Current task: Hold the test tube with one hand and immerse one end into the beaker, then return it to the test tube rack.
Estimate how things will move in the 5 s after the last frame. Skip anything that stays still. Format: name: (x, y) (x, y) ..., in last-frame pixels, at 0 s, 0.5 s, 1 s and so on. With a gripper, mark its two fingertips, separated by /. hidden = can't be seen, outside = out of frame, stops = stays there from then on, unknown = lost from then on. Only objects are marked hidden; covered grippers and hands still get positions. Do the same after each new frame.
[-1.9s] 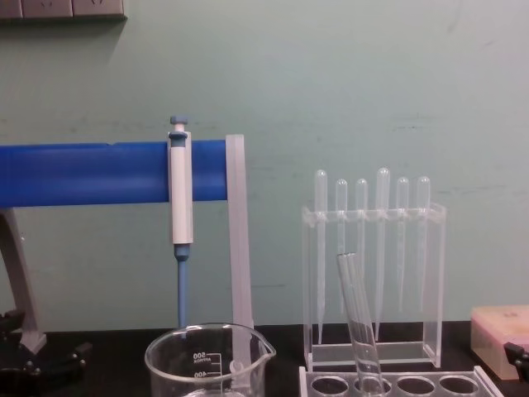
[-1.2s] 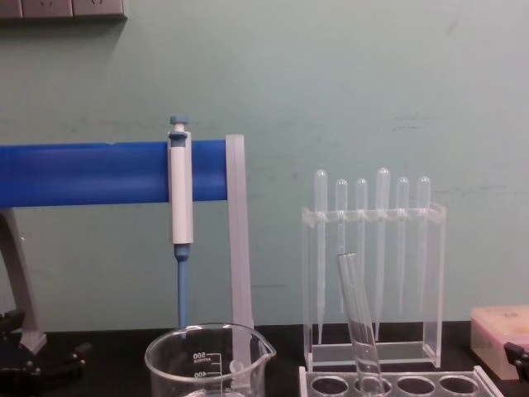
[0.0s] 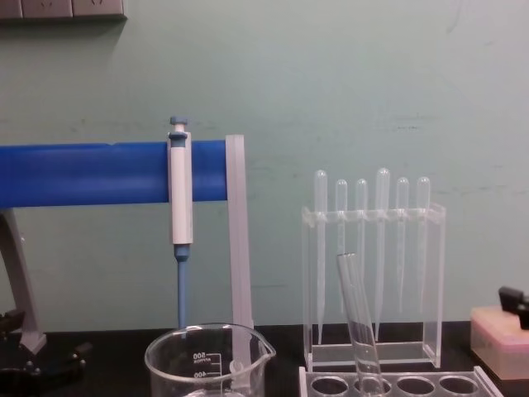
glass test tube: (365, 348) (365, 348) (365, 348) (365, 348) (365, 348) (365, 348) (365, 348) (366, 348) (369, 346) (370, 335) (365, 288)
robot's right gripper: (507, 300)/outside (473, 344)/(507, 295) (400, 353)/(429, 313) (365, 352)/(394, 313) (337, 336)/(368, 304) (328, 335)/(360, 303) (329, 334)/(361, 302) (334, 328)/(354, 307) (343, 321)/(351, 313) (340, 312)/(348, 303) (339, 255)/(348, 247)

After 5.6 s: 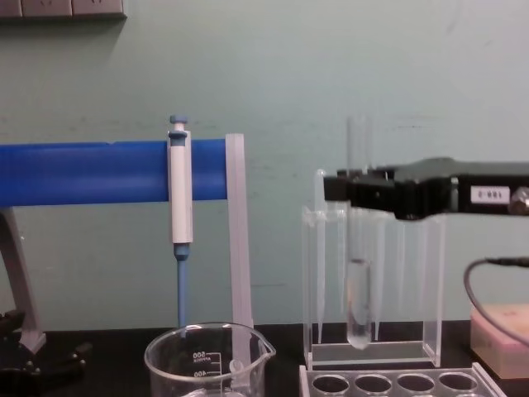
glass test tube: (359, 232) (302, 190) (239, 190) (214, 226) (216, 263) (219, 302) (220, 326) (221, 336) (222, 341) stops
robot's right gripper: (330, 187)/(341, 181) (268, 139)/(279, 134) (207, 146)/(220, 142) (187, 185)/(199, 180) (190, 222)/(203, 216) (191, 266)/(203, 258) (193, 297)/(205, 286) (194, 308)/(206, 297) stops

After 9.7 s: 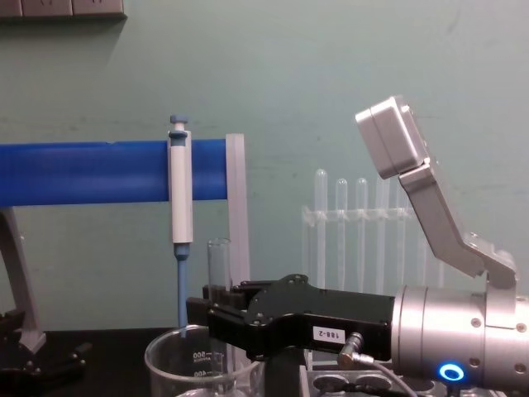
glass test tube: (222, 341) (222, 341) (222, 341) (222, 341) (222, 341) (222, 341) (222, 341) (222, 341) (222, 335) (222, 321) (220, 245)
robot's right gripper: (195, 309)/(207, 299) (195, 309)/(207, 299) (195, 309)/(207, 299) (195, 309)/(207, 299) (195, 309)/(207, 299) (195, 309)/(207, 299) (195, 309)/(207, 299) (195, 309)/(207, 299) (195, 309)/(207, 299) (195, 283)/(207, 272) (194, 203)/(207, 195)

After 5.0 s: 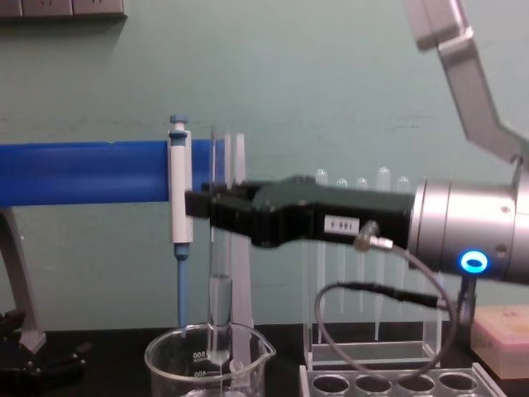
glass test tube: (220, 245) (265, 189) (358, 209) (407, 256) (399, 283) (391, 305) (386, 327) (384, 344) (384, 352) (384, 355) (391, 358)
robot's right gripper: (194, 203)/(207, 195) (241, 145)/(253, 139) (344, 169)/(356, 161) (385, 221)/(396, 212) (365, 241)/(376, 232) (363, 260)/(374, 250) (357, 290)/(368, 280) (359, 310)/(370, 299) (356, 321)/(368, 311) (357, 324)/(368, 313) (346, 330)/(373, 305)

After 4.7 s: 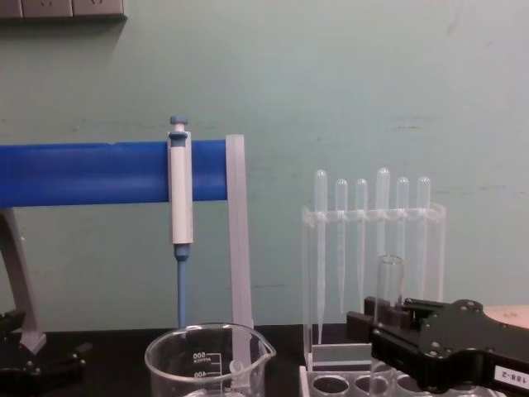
glass test tube: (384, 356) (395, 359) (399, 360) (401, 360) stops
robot's right gripper: (354, 325)/(369, 311) (341, 334)/(377, 301) (339, 333)/(385, 291) (346, 291)/(397, 249) (359, 234)/(415, 194) (450, 178)/(516, 155) (500, 264)/outside (500, 307)/outside stops

